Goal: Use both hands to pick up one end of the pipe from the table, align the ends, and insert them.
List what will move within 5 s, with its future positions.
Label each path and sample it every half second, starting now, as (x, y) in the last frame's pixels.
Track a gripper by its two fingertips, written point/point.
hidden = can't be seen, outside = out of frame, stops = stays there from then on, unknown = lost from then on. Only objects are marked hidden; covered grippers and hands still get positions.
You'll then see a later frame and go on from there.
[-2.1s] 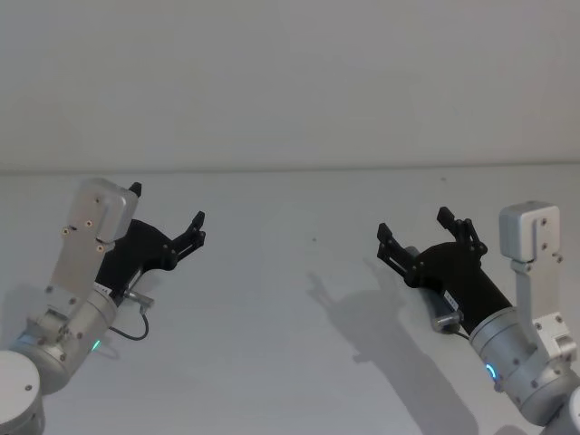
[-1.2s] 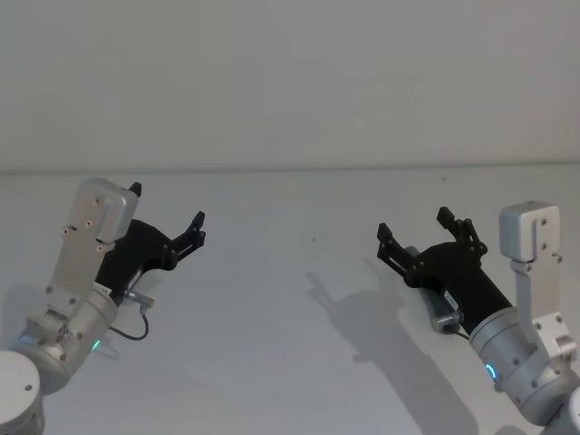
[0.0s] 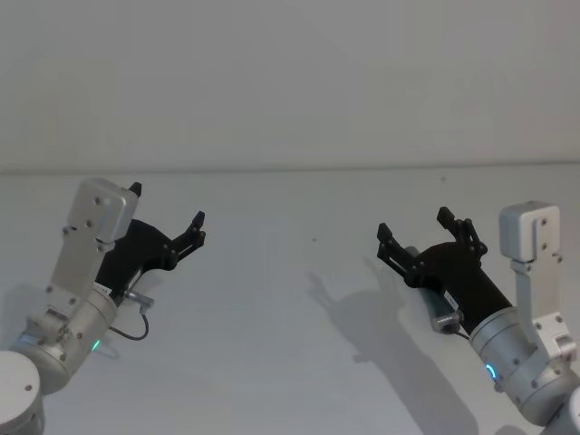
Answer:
robot's left gripper: (140, 186)/(200, 215) (140, 186)/(200, 215) (135, 180)/(196, 209) (131, 187)/(188, 215) (125, 202)/(178, 228) (117, 200)/(170, 228) (105, 225)/(155, 257) (87, 247)/(138, 279) (69, 256)/(123, 283) (70, 268)/(124, 288) (75, 271)/(128, 288)

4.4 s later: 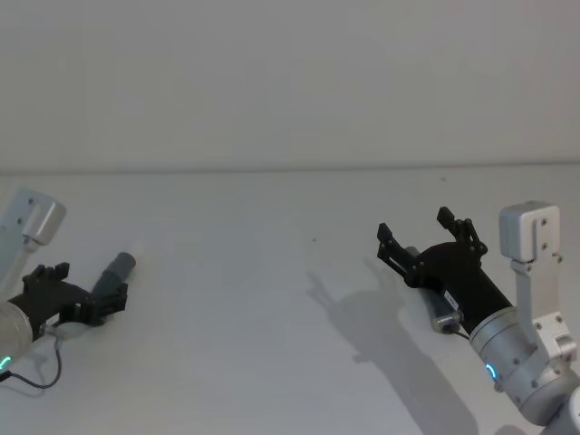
robot's left gripper: (69, 266)/(123, 288) (74, 271)/(128, 288) (80, 274)/(132, 291) (84, 275)/(135, 293) (95, 278)/(125, 289) (102, 282)/(118, 287) stops
robot's right gripper: (381, 227)/(440, 210) (381, 227)/(440, 210) (381, 227)/(440, 210) (381, 227)/(440, 210) (381, 227)/(440, 210) (381, 227)/(440, 210) (393, 231)/(451, 214) (432, 252)/(489, 237) (447, 263)/(502, 252) (431, 264)/(485, 253) (415, 276)/(467, 261)

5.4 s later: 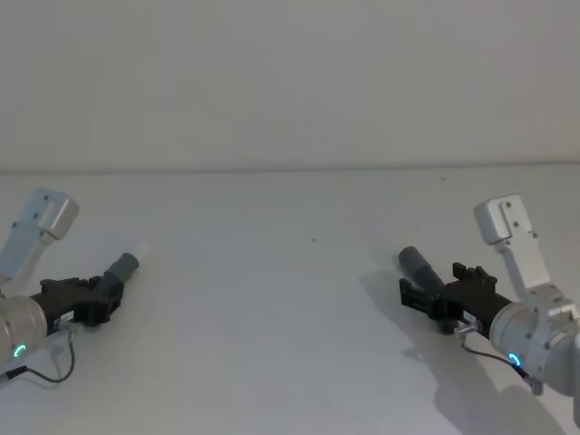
gray pipe with white connector: (113, 282) (113, 282) (113, 282) (113, 282) (113, 282) (113, 282) (116, 281) (136, 263) (157, 252) (170, 259) (177, 270)
robot's left gripper: (102, 282)/(118, 287) (102, 282)/(118, 287) (102, 282)/(118, 287) (102, 282)/(118, 287) (102, 282)/(118, 287) (102, 282)/(118, 287) (105, 281)/(121, 287) (127, 262)/(142, 270) (150, 245)/(162, 255) (166, 252)/(174, 266) (170, 266)/(177, 282)
robot's right gripper: (403, 283)/(454, 265) (398, 290)/(448, 273) (400, 293)/(451, 277) (406, 287)/(447, 274) (419, 282)/(436, 277) (424, 281)/(434, 278) stops

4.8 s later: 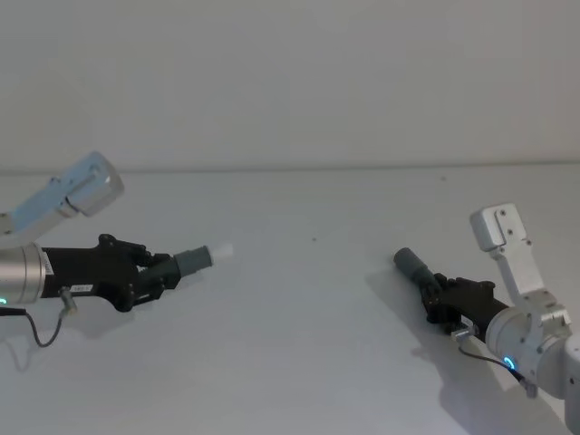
gray corrugated pipe: (430, 289) (430, 289) (422, 284) (403, 278) (372, 279) (342, 280) (319, 275) (304, 267) (295, 267) (285, 266) (283, 262)
robot's right gripper: (424, 281)/(434, 278) (424, 281)/(434, 278) (418, 279)/(427, 275) (397, 271)/(406, 266) (368, 279)/(375, 271) (338, 282)/(343, 272) (318, 277)/(322, 266) (304, 271)/(307, 259) (294, 270)/(297, 258) (286, 269)/(289, 257) (284, 264)/(287, 253)

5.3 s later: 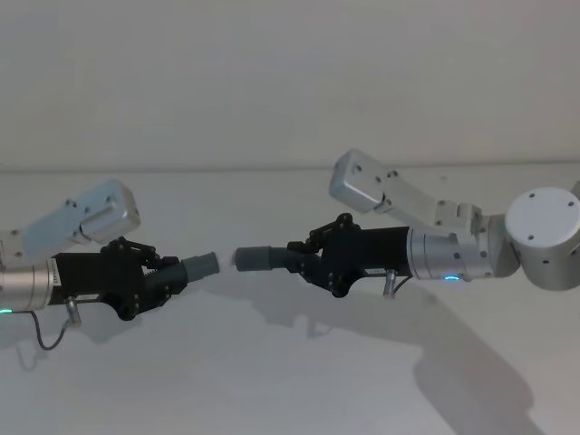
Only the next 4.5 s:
gray corrugated pipe: (285, 260) (288, 258) (294, 256) (300, 255) (305, 255) (305, 263) (303, 265) (300, 265) (297, 265) (295, 265)
robot's right gripper: (286, 262)/(289, 251) (289, 261)/(292, 250) (291, 262)/(294, 251) (302, 257)/(305, 247) (306, 257)/(310, 246) (308, 267)/(311, 256) (304, 269)/(307, 258) (300, 270)/(302, 260) stops

